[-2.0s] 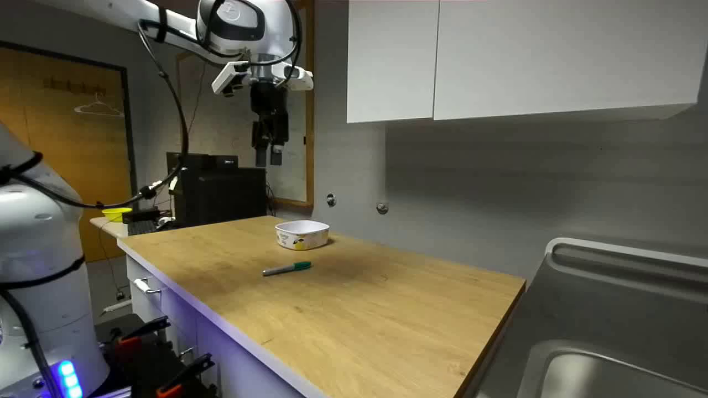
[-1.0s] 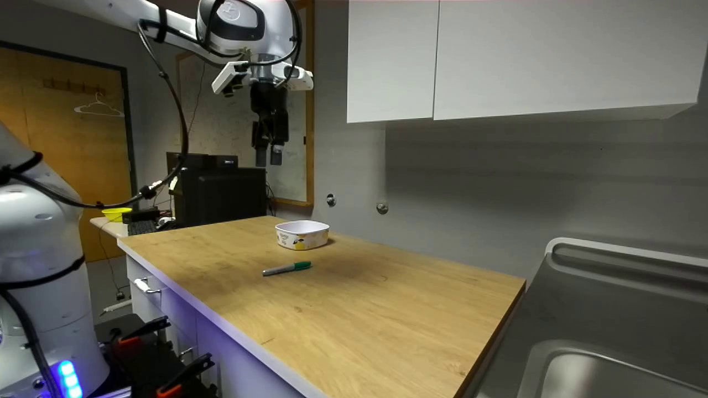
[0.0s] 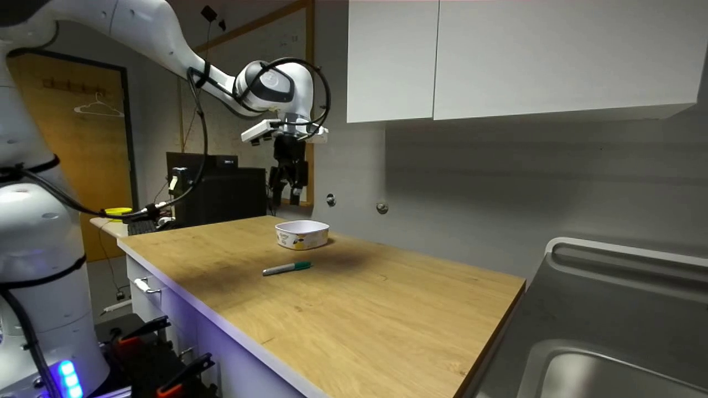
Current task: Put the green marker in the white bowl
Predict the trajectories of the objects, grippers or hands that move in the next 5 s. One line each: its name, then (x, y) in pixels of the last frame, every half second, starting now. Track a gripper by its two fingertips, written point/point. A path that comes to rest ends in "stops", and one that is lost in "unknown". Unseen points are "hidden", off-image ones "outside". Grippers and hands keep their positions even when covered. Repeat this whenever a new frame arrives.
green-capped marker: (287, 269) (287, 269) (287, 269) (287, 269) (287, 269) (287, 269) (291, 270) (295, 272) (298, 262) (289, 221) (281, 204)
gripper: (294, 204)/(277, 205) (294, 240)/(275, 238) (288, 260)/(270, 253) (287, 265)/(269, 256) (298, 265)/(280, 257) (305, 274)/(286, 265) (303, 278)/(291, 271) (301, 273)/(297, 271) (303, 264)/(300, 263) (297, 221)/(293, 221) (286, 206)/(282, 206)

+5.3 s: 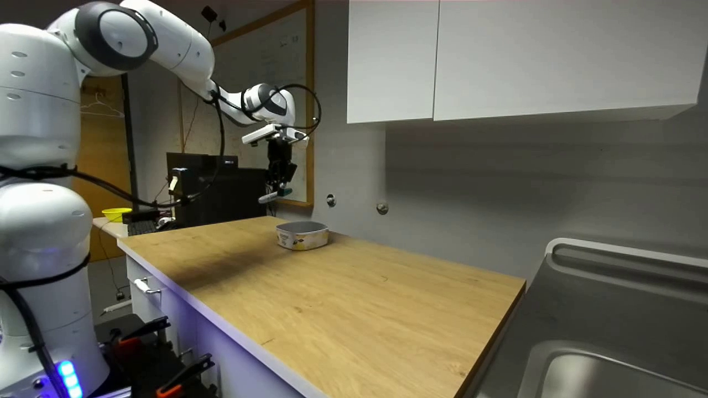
green-capped marker: (275, 195) (286, 186) (289, 193) (292, 202) (294, 212) (292, 209) (290, 206) (287, 208) (291, 225) hidden hidden
gripper: (281, 193)/(277, 195) (290, 182)/(286, 184) (300, 194)/(296, 196) (303, 211)/(299, 212) (299, 214)/(295, 215) (292, 203)/(287, 203) (294, 206)/(290, 206) (291, 209)/(287, 209) (298, 206)/(285, 209) (306, 200)/(284, 205) (312, 186)/(290, 192)

